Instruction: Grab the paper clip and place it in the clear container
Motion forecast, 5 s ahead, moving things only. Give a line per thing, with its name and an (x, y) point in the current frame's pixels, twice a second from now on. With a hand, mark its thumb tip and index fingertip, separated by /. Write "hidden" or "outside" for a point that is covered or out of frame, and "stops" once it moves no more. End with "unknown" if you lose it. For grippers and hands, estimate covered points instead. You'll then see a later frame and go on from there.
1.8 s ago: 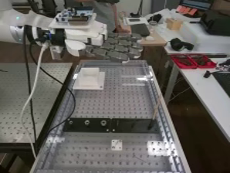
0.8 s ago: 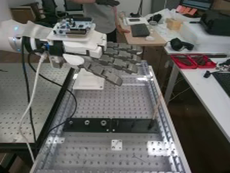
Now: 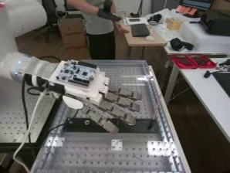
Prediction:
five-fingered robot hand: (113, 94)/(141, 97) (113, 110)/(135, 119) (117, 120)/(133, 125) (121, 128)/(132, 128) (123, 129)/(133, 129) (124, 130)/(133, 130) (124, 132)/(133, 132) (125, 133)/(132, 134) stops
human hand in black glove on the left: (116, 16)/(121, 19) (117, 22)/(123, 25) (119, 26)/(125, 29) (121, 30)/(127, 33) (122, 32)/(127, 35) (122, 33)/(128, 36) (122, 34)/(127, 37) stops
bare human hand on the right: (119, 33)/(129, 32) (117, 33)/(125, 33) (116, 33)/(123, 34) (116, 32)/(122, 35) (116, 32)/(122, 35) (116, 32)/(122, 34) (116, 32)/(123, 34) stops

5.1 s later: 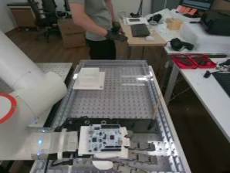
five-fingered robot hand: (125, 135)/(132, 135) (125, 134)/(133, 134) (126, 134)/(132, 133) (124, 127)/(131, 127) (121, 97)/(130, 95) (126, 50)/(138, 47) (131, 37)/(144, 33) (137, 51)/(151, 49) (137, 53)/(150, 52) (136, 52)/(148, 50) (134, 48)/(146, 46)
human hand in black glove on the left: (123, 35)/(128, 38) (123, 35)/(128, 38) (122, 34)/(127, 37) (121, 29)/(126, 31) (120, 12)/(125, 13) (121, 5)/(126, 5) (123, 8)/(128, 8) (124, 15)/(130, 17) (124, 12)/(129, 13) (123, 6)/(129, 7) (123, 1)/(128, 2)
bare human hand on the right: (118, 32)/(124, 34) (118, 32)/(124, 34) (117, 32)/(124, 34) (117, 32)/(124, 34) (117, 32)/(124, 33) (118, 32)/(124, 34) (118, 32)/(124, 34) (118, 31)/(124, 34) (122, 31)/(128, 32) (126, 31)/(134, 30) (129, 30)/(138, 29)

